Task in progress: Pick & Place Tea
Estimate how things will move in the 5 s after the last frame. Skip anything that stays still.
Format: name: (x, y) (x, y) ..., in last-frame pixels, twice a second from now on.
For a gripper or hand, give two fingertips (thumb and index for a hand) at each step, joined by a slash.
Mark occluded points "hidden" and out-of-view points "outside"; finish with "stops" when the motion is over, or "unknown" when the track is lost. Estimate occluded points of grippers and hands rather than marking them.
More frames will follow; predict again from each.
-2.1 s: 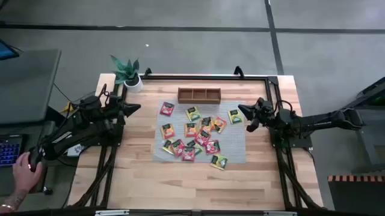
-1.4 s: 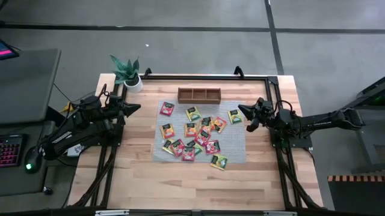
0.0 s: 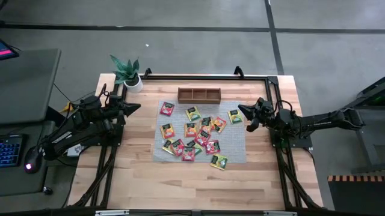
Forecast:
robot's left gripper: (141, 105)/(141, 105) (141, 105)/(141, 105) (141, 102)/(141, 102) (152, 100)/(152, 102) (158, 101)/(161, 107) (160, 101)/(164, 107) (165, 98)/(167, 105) stops

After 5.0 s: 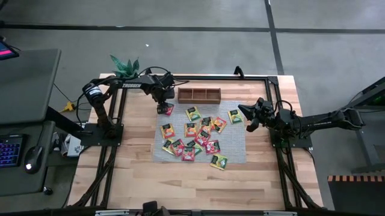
red tea packet: (167, 109) (167, 109) (167, 110) (167, 108) (168, 98) (172, 88) (183, 83) (194, 82) (192, 87) (188, 86) (185, 88)
robot's left gripper: (165, 101)/(166, 107) (165, 103)/(165, 106) (165, 104)/(165, 104) (166, 99)/(166, 99) (170, 87)/(170, 87) (170, 83)/(170, 83) (182, 74)/(182, 74) (191, 75)/(191, 75) (190, 82)/(190, 82) (185, 80)/(185, 80) (183, 80)/(183, 80)

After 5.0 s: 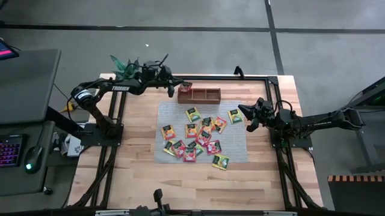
robot's left gripper: (183, 80)/(183, 80) (185, 83)/(185, 83) (185, 83)/(185, 83) (184, 83)/(184, 83) (184, 81)/(186, 85) (185, 74)/(187, 78) (172, 104)/(174, 107) (171, 124)/(175, 127) (164, 141)/(169, 142) (170, 141)/(175, 141) (172, 144)/(177, 144)

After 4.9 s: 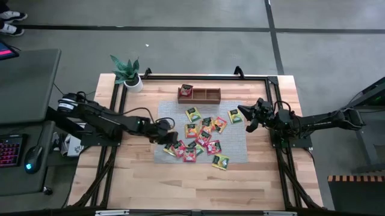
red tea packet: (179, 149) (179, 149) (179, 149) (180, 150) (180, 151) (181, 152) (180, 146) (182, 116) (185, 93) stops
robot's left gripper: (173, 143)/(178, 143) (170, 145)/(176, 145) (171, 146)/(176, 146) (175, 147)/(180, 147) (177, 148)/(178, 148) (178, 148)/(178, 148) (176, 142)/(176, 142) (179, 114)/(179, 114) (184, 84)/(184, 84) stops

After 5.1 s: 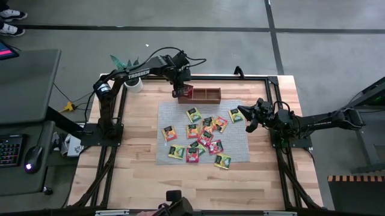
human hand: outside (161, 214)/(159, 210) (164, 213)/(162, 206) (166, 212)/(164, 204) outside outside outside outside outside outside outside
robot's left gripper: (183, 86)/(183, 86) (184, 86)/(184, 86) (184, 89)/(184, 89) (184, 81)/(185, 87) (184, 101)/(184, 106) (196, 118)/(196, 124) (199, 135)/(198, 141) (199, 144)/(198, 151) (201, 145)/(200, 151) (200, 144)/(199, 150) (196, 147)/(195, 153)

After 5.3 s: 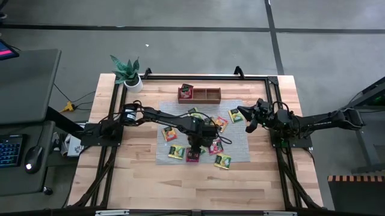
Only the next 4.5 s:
red tea packet: (192, 155) (193, 154) (193, 153) (194, 154) (193, 145) (192, 129) (189, 109) (187, 99) (186, 93) (186, 95)
robot's left gripper: (198, 147)/(197, 153) (197, 147)/(196, 153) (196, 150)/(196, 150) (197, 147)/(197, 148) (198, 139)/(198, 139) (195, 119)/(195, 119) (192, 90)/(192, 90) (193, 77)/(193, 77) (190, 83)/(190, 83) (188, 87)/(188, 87)

